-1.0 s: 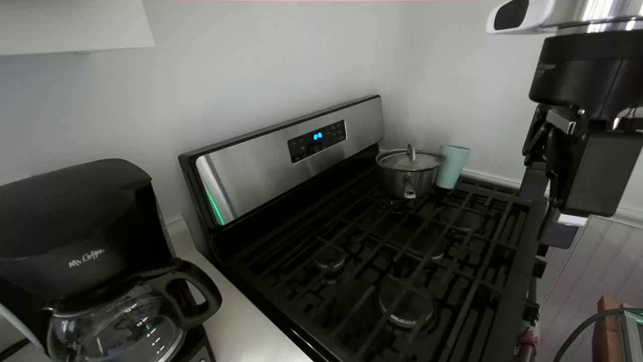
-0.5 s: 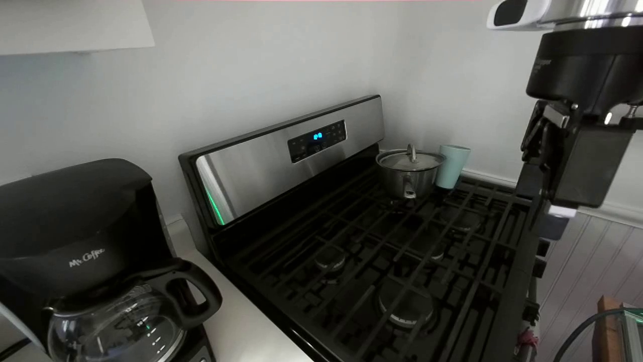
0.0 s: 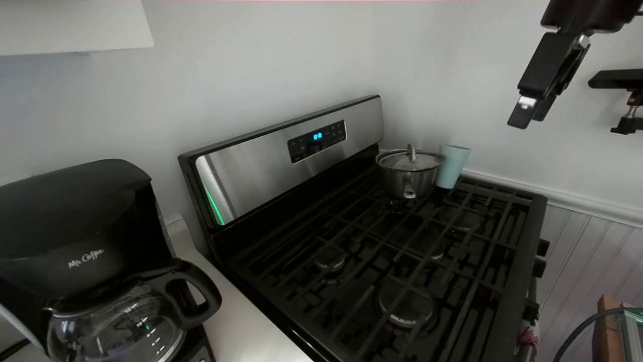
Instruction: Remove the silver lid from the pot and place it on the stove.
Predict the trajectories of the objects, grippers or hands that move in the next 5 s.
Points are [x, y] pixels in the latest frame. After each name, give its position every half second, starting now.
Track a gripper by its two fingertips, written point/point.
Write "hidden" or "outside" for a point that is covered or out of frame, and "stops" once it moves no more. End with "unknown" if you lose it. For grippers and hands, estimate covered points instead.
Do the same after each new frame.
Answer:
gripper: [533, 119]/[517, 126] [539, 116]/[513, 113] [517, 104]/[483, 98] [488, 107]/[453, 102] [462, 121]/[431, 115] [443, 139]/[414, 136] [438, 140]/[410, 137] [427, 149]/[400, 149] [415, 151]/[402, 152] [414, 152]/[410, 152] [410, 139]/[406, 140]

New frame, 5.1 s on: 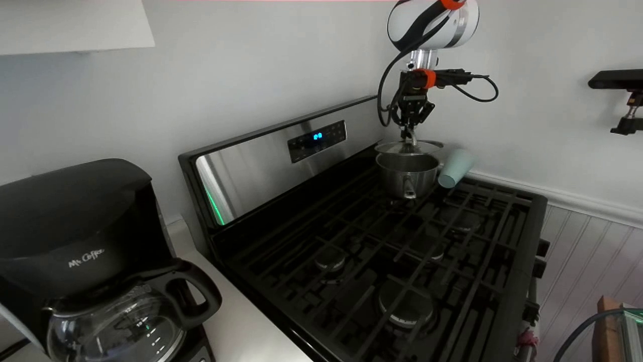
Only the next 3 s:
silver pot lid: [409, 146] [400, 149] [384, 166] [366, 189] [359, 211] [359, 231] [359, 237]
gripper: [409, 138]/[404, 138] [400, 138]/[395, 138] [383, 154]/[379, 154] [360, 177]/[356, 178] [353, 198]/[350, 200] [353, 218]/[350, 221] [356, 210]/[343, 219]

